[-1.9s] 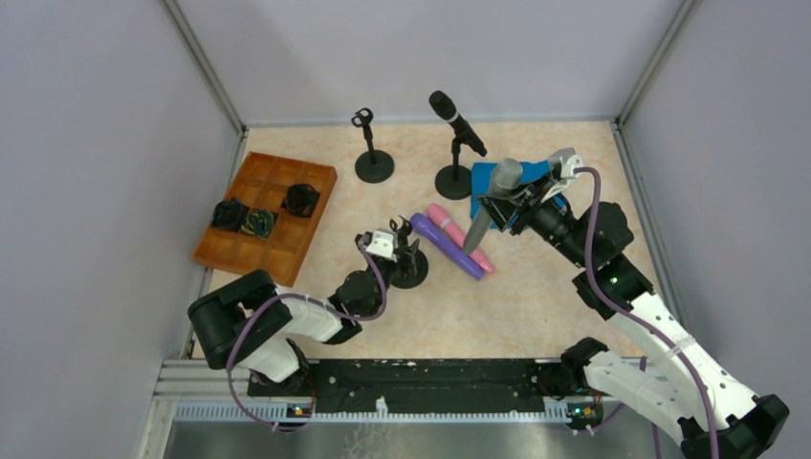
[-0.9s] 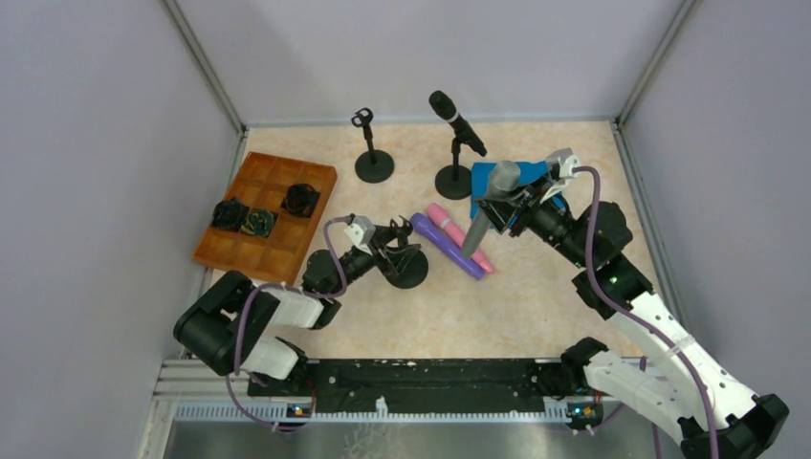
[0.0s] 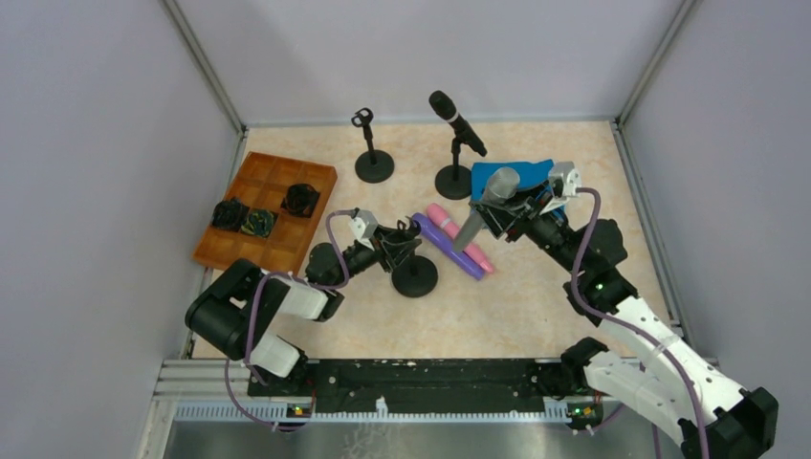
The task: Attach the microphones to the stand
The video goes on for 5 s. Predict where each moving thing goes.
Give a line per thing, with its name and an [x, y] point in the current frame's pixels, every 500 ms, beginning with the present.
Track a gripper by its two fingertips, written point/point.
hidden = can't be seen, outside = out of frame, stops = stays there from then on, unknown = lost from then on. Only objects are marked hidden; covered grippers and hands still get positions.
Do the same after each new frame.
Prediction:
grey microphone: [487, 205] [459, 208] [439, 208] [432, 215] [427, 219] [426, 227] [425, 228] [423, 228] [420, 227] [416, 224] [414, 222]
robot's right gripper: [474, 198]/[482, 190] [444, 203]/[451, 192] [423, 207]/[430, 193] [418, 215]/[425, 201] [412, 219]/[418, 206] [412, 226]/[418, 213] [411, 228]/[418, 215] [409, 228]/[417, 215] [406, 225]/[413, 212] [403, 221]/[410, 209] [401, 220]/[408, 209]

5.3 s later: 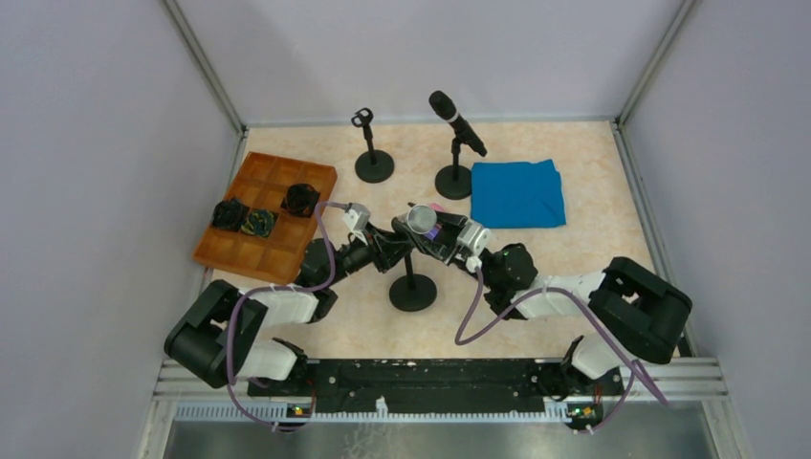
grey microphone: [413, 222] [412, 218] [412, 215] [410, 216] [409, 218] [413, 226] [415, 233] [404, 230] [388, 214] [397, 195] [391, 154]
black microphone stand: [409, 271] [409, 271] [409, 272] [409, 273] [409, 275] [409, 279] [408, 283] [404, 279] [390, 262] [396, 243] [388, 204]
robot's left gripper: [412, 238]/[417, 243] [412, 238]/[417, 244] [413, 240]/[417, 245] [413, 241]/[417, 247] [415, 244]/[419, 250] [417, 249]/[421, 256] [420, 255]/[423, 263] [410, 251]/[415, 257] [391, 234]/[399, 240] [399, 215]/[407, 220] [390, 174]/[398, 178]
robot's right gripper: [400, 220]/[408, 208] [400, 215]/[408, 204] [398, 213]/[406, 202] [396, 216]/[405, 206] [396, 219]/[404, 209] [397, 225]/[405, 216] [405, 239]/[416, 225] [425, 261]/[439, 240] [448, 269]/[464, 250] [473, 246]/[494, 233] [478, 244]/[500, 231]

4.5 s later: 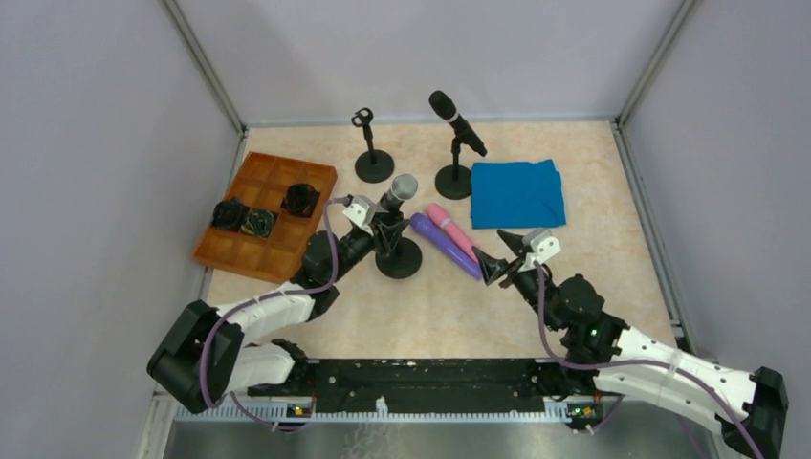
grey microphone: [398, 194] [391, 152] [402, 130] [404, 127] stops
black microphone stand: [397, 242] [387, 202] [399, 179] [405, 175] stops
black microphone stand: [371, 152] [371, 152] [371, 152] [371, 152] [371, 152] [371, 152] [371, 152] [371, 152] [371, 152] [370, 158] [364, 181]
robot's left gripper: [400, 213]/[408, 218] [389, 171]/[397, 175] [401, 150]/[408, 154] [411, 142]/[418, 146] [396, 149]/[420, 164] [369, 166]/[397, 177] [361, 135]/[389, 144] [356, 135]/[381, 140] [363, 123]/[382, 126] [373, 128]/[381, 130] [369, 157]/[376, 159]

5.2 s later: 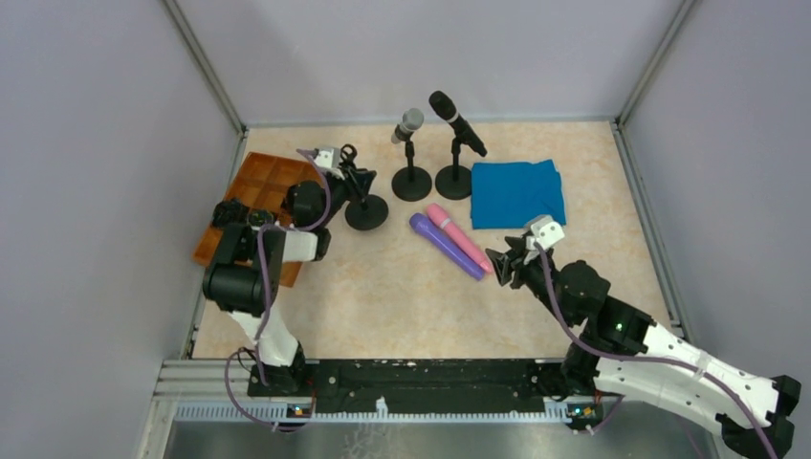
black microphone stand: [361, 195] [373, 229] [390, 257] [407, 270] stops
pink microphone: [460, 237] [460, 237] [460, 237] [460, 237] [460, 237] [460, 237] [462, 235] [475, 207] [490, 173] [486, 168] [479, 174]
robot's left gripper: [367, 168]/[375, 170] [378, 212]/[385, 216] [409, 242]/[415, 249] [426, 249]/[431, 256] [420, 241]/[435, 263] [388, 245]/[411, 266] [352, 231]/[384, 246] [336, 187]/[374, 200] [380, 161]/[412, 190] [445, 188]/[464, 225] [470, 194]/[484, 231]
robot's right gripper: [487, 247]/[502, 238] [470, 250]/[486, 241] [463, 239]/[478, 232] [456, 233]/[473, 225] [447, 223]/[465, 216] [445, 227]/[460, 218] [450, 228]/[455, 225] [463, 186]/[472, 182] [481, 155]/[490, 152] [478, 158]/[484, 150] [468, 172]/[471, 162]

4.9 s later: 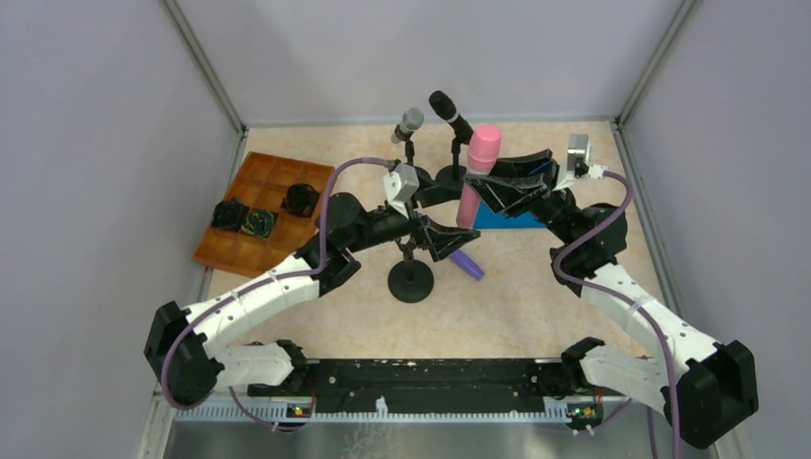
pink microphone: [478, 174] [482, 175] [485, 176] [488, 176] [488, 178] [502, 176] [510, 179] [510, 183] [512, 187] [513, 193] [513, 197]
robot's left gripper: [465, 193]/[480, 231] [481, 206]/[487, 221] [480, 209]/[486, 223] [480, 206]/[485, 220] [478, 207]/[484, 221] [444, 184]/[469, 217] [382, 221]/[411, 249] [379, 252]/[404, 277] [383, 253]/[409, 275] [398, 239]/[420, 264] [410, 238]/[425, 257]
robot's right gripper: [468, 171]/[471, 160] [473, 176]/[475, 165] [472, 188]/[481, 167] [471, 178]/[483, 160] [464, 179]/[470, 170] [480, 169]/[489, 159] [489, 172]/[499, 165] [490, 173]/[500, 165] [491, 179]/[501, 171] [493, 187]/[502, 180] [493, 189]/[503, 182]

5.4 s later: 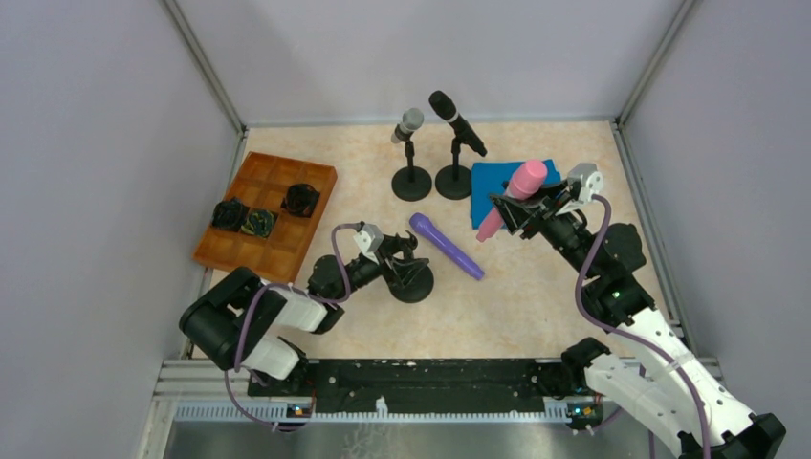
pink microphone: [512, 199] [511, 200] [509, 201] [491, 211] [444, 235] [438, 237] [433, 240] [430, 244] [428, 245] [424, 237] [422, 232]
robot's left gripper: [414, 240]/[428, 259] [420, 250]/[428, 260] [423, 252]/[428, 260] [427, 254]/[431, 262] [428, 253]/[433, 261] [427, 252]/[432, 260] [428, 254]/[433, 262] [428, 254]/[432, 262] [429, 257]/[433, 266] stops
robot's right gripper: [493, 190]/[502, 183] [492, 191]/[502, 184] [491, 192]/[500, 184] [471, 207]/[478, 195] [418, 237]/[423, 221] [405, 235]/[411, 220] [407, 240]/[412, 225] [410, 245]/[415, 231] [412, 243]/[419, 229] [413, 240]/[420, 227] [408, 233]/[416, 221]

